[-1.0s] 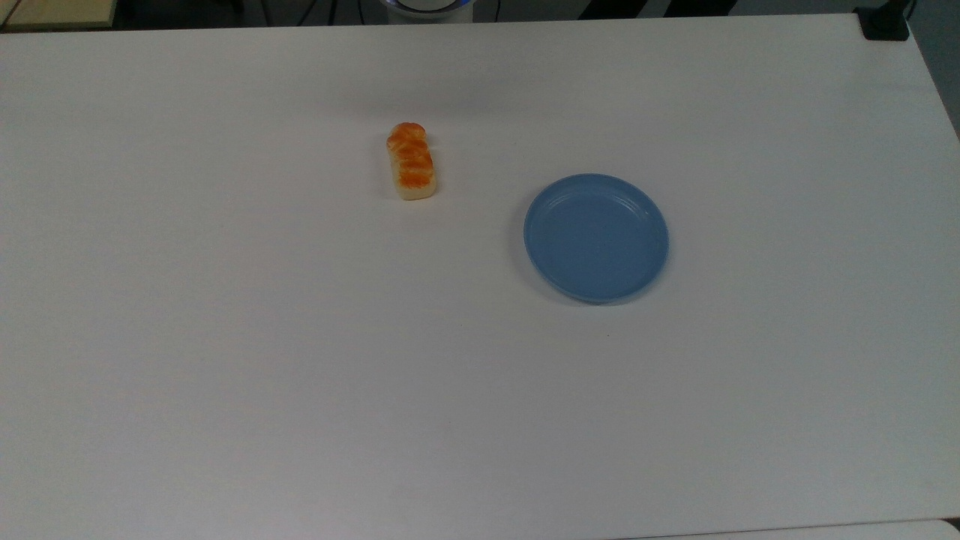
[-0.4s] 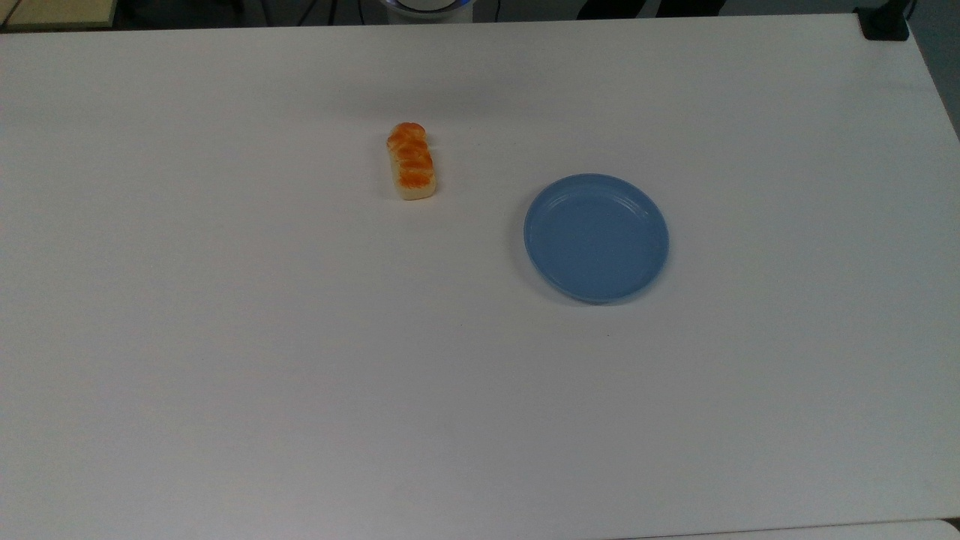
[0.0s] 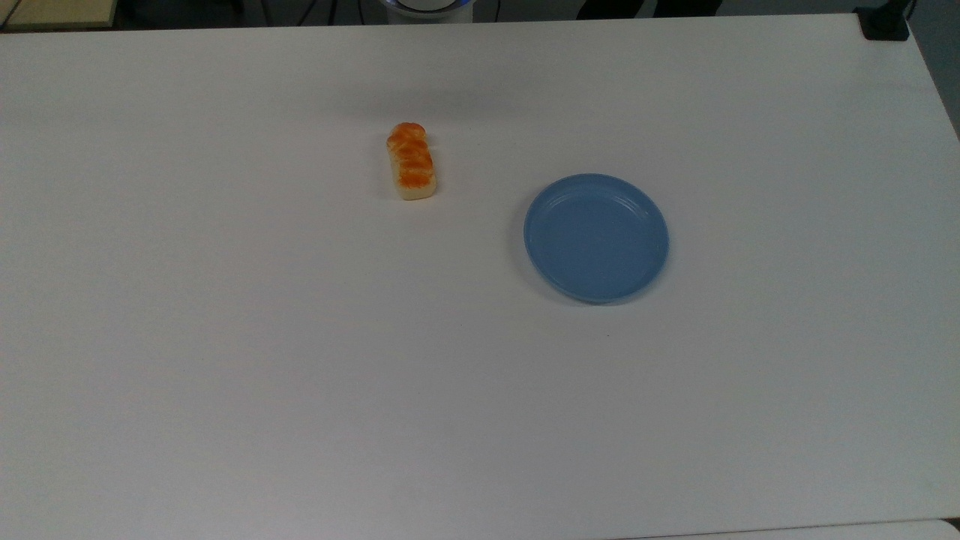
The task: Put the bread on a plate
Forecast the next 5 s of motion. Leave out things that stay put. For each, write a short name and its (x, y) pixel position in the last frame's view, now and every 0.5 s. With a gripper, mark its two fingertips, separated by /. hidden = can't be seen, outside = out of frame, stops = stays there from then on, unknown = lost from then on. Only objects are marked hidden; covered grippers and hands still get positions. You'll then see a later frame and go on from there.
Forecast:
golden bread roll: (413, 160) (413, 160) (413, 160) (413, 160) (413, 160) (414, 160) (427, 163) (508, 152) (574, 183) (582, 213) (576, 229)
black two-finger gripper: outside (291, 45)/(378, 42) (342, 85)/(420, 81) (373, 122)/(444, 118) (380, 151)/(445, 147) (390, 166)/(436, 163) (408, 165)/(446, 166) (487, 153)/(527, 157) (552, 183)/(592, 189) (561, 209)/(604, 219) (555, 219)/(611, 237)

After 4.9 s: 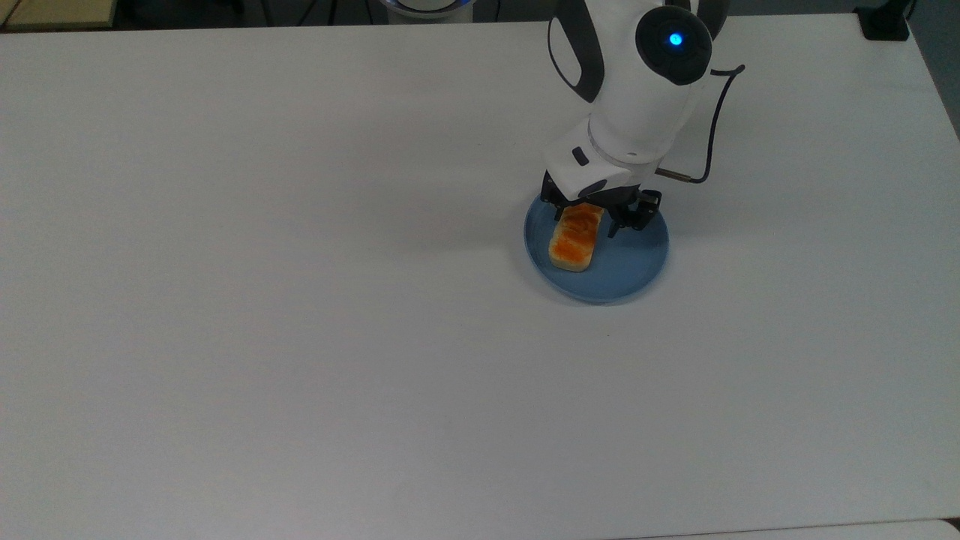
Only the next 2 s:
black two-finger gripper: (557, 220)/(610, 237) (545, 210)/(609, 233) (355, 56)/(437, 72) outside outside

